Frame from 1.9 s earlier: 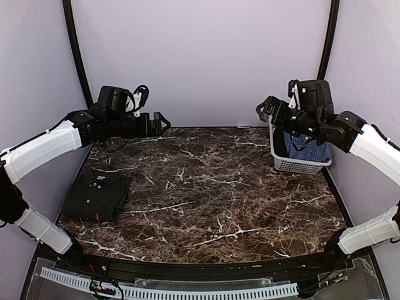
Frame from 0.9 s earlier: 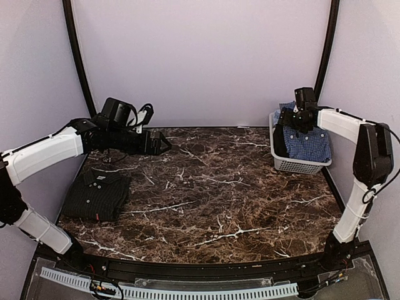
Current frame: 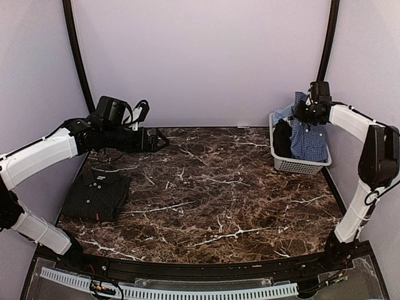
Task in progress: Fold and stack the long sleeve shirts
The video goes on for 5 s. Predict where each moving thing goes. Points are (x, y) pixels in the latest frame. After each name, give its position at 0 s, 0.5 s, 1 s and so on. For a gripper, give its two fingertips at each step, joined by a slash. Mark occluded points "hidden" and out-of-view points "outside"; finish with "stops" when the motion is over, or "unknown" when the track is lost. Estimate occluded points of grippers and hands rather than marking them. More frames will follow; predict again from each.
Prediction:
blue checked long sleeve shirt: (308, 132) (268, 112) (211, 129) (189, 192) (182, 206) (181, 206) (181, 206) (181, 206) (191, 189) (214, 182) (224, 184)
robot's left gripper: (149, 145)/(169, 143) (144, 138)/(165, 135) (147, 139)/(166, 134) (163, 169)/(178, 163) (145, 174)/(164, 166) (121, 175)/(139, 162) (122, 177)/(139, 163) (123, 175)/(140, 162) (127, 174)/(143, 162) (153, 195)/(168, 188) (176, 200)/(189, 195)
robot's right gripper: (296, 114)/(297, 114) (267, 90)/(267, 91) (213, 112)/(213, 113) (186, 155)/(191, 158) (172, 180)/(183, 178) (161, 226)/(171, 218) (161, 224)/(170, 216) (163, 217)/(163, 217) (193, 168)/(194, 168) (245, 178)/(245, 178) (252, 187)/(252, 187)

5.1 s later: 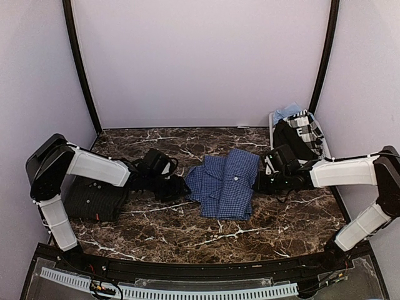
blue checked long sleeve shirt: (226, 184) (230, 186) (196, 186) (195, 183) (199, 176) (199, 178) stops
robot's left gripper: (178, 197)/(191, 192) (192, 191)/(192, 191) (169, 140)/(169, 140) (187, 134)/(188, 133) (191, 122)/(196, 119) (171, 134)/(183, 128) (151, 171)/(164, 166) (154, 175)/(163, 171) (159, 175)/(164, 172) (165, 172)/(165, 172) (169, 164)/(170, 164)
robot's right gripper: (253, 187)/(254, 187) (258, 186)/(258, 186) (234, 216)/(235, 216) (193, 208)/(205, 206) (224, 174)/(235, 175) (234, 174)/(245, 176) (233, 175)/(243, 176) (231, 170)/(238, 171) (232, 170)/(234, 171) (232, 171)/(232, 171) (225, 163)/(225, 163)

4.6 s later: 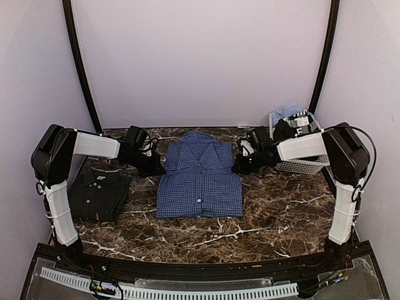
blue checked long sleeve shirt: (199, 178) (199, 180) (199, 192) (200, 209) (200, 214) stops
robot's left gripper: (165, 173)/(166, 173) (172, 166)/(172, 166) (154, 236)/(155, 236) (146, 247)/(149, 246) (154, 204)/(166, 202) (158, 185)/(171, 182) (164, 180)/(175, 177) (161, 181)/(173, 178) (167, 179)/(173, 178) stops
robot's right gripper: (231, 170)/(232, 170) (221, 168)/(221, 168) (238, 242)/(238, 242) (245, 256)/(248, 255) (233, 223)/(244, 219) (231, 198)/(243, 196) (233, 192)/(246, 190) (232, 193)/(244, 191) (231, 194)/(244, 192) stops

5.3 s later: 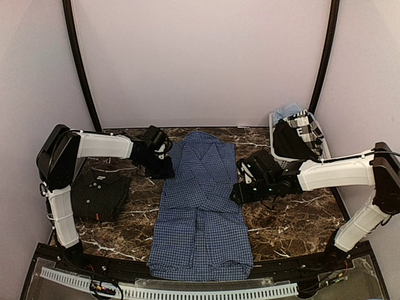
robot's left gripper: (166, 177)/(174, 176) (169, 171)/(177, 170) (168, 173)/(176, 172) (162, 178)/(171, 177) (170, 175)/(174, 175) (171, 175)/(173, 175) (172, 172)/(173, 171) (172, 169)/(173, 169) (170, 164)/(172, 164) stops

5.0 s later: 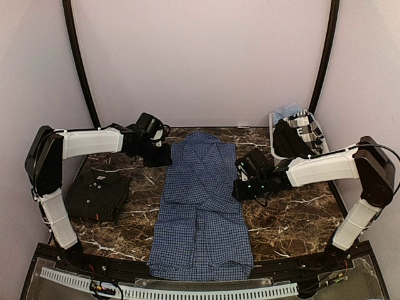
blue checked long sleeve shirt: (201, 213) (201, 213) (201, 205) (203, 193) (202, 188) (200, 190) (199, 194) (198, 197) (198, 198) (198, 199) (196, 204)
robot's left gripper: (171, 163)/(172, 163) (168, 160)/(169, 159) (139, 124)/(139, 124) (98, 99)/(98, 99) (84, 92)/(84, 92) (89, 90)/(89, 89) (137, 148)/(138, 148) (146, 156)/(159, 152) (178, 176)/(190, 174) (161, 210)/(172, 210) (129, 218)/(141, 217)
robot's right gripper: (233, 194)/(237, 194) (236, 182)/(236, 182) (263, 130)/(263, 130) (310, 89)/(310, 89) (323, 79)/(323, 79) (314, 83)/(314, 83) (259, 144)/(259, 144) (244, 164)/(255, 163) (213, 190)/(223, 187) (239, 214)/(250, 211) (264, 213)/(276, 213)

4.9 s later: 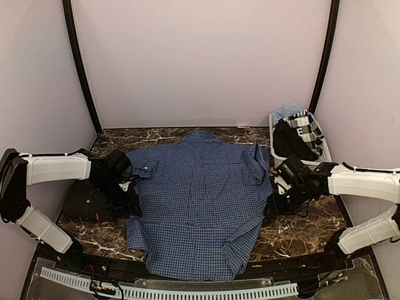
robot's left gripper: (130, 217)/(142, 215) (125, 219)/(136, 217) (151, 189)/(161, 185) (178, 183)/(187, 179) (174, 176)/(182, 171) (174, 172)/(181, 168) (173, 169)/(181, 164) (176, 176)/(185, 172) (176, 178)/(185, 174) (180, 179)/(190, 176) (189, 175)/(199, 172)
robot's right gripper: (264, 214)/(276, 213) (248, 224)/(262, 223) (234, 234)/(246, 236) (240, 236)/(241, 236) (269, 247)/(269, 247) (271, 243)/(281, 247) (259, 200)/(273, 204) (249, 175)/(261, 176) (246, 171)/(256, 172) (249, 175)/(258, 175) (250, 176)/(255, 176)

